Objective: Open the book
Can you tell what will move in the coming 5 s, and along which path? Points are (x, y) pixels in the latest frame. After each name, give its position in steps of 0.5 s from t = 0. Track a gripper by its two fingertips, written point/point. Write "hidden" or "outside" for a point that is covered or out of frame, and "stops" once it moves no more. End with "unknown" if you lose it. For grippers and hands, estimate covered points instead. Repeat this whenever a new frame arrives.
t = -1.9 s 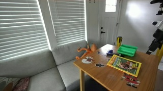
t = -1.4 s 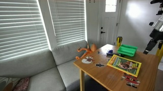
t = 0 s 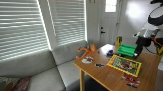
yellow-bordered book: (125, 65) (125, 65) (125, 65) (124, 64) (122, 65) (121, 65) (120, 66) (120, 68) (119, 67) (118, 69) (117, 71)
gripper: (135, 60)/(134, 59) (132, 62)/(131, 60) (131, 64)/(130, 63) (129, 66)/(130, 64) (126, 66)/(129, 65) (123, 63)/(126, 62) (118, 61)/(120, 60) (115, 65)/(117, 65) (113, 64)/(113, 63) (109, 64)/(108, 62) (108, 68)/(107, 66)

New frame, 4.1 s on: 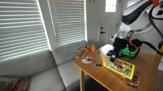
yellow-bordered book: (119, 67) (118, 69) (117, 71) (116, 73) (117, 73) (117, 73) (117, 73) (117, 73) (117, 73) (117, 73) (118, 71)
gripper: (112, 64)/(112, 62) (108, 65)/(107, 62) (108, 68)/(107, 67) (108, 69)/(107, 70) (108, 69)/(108, 74) (108, 69)/(109, 77) (108, 69)/(109, 78) (108, 69)/(108, 78) (108, 69)/(108, 78) (106, 67)/(106, 77) (104, 65)/(103, 74)

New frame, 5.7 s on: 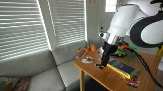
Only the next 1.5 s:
gripper: (102, 60)/(101, 68) (101, 54)/(99, 61) (104, 44)/(101, 47) (119, 37)/(115, 39)

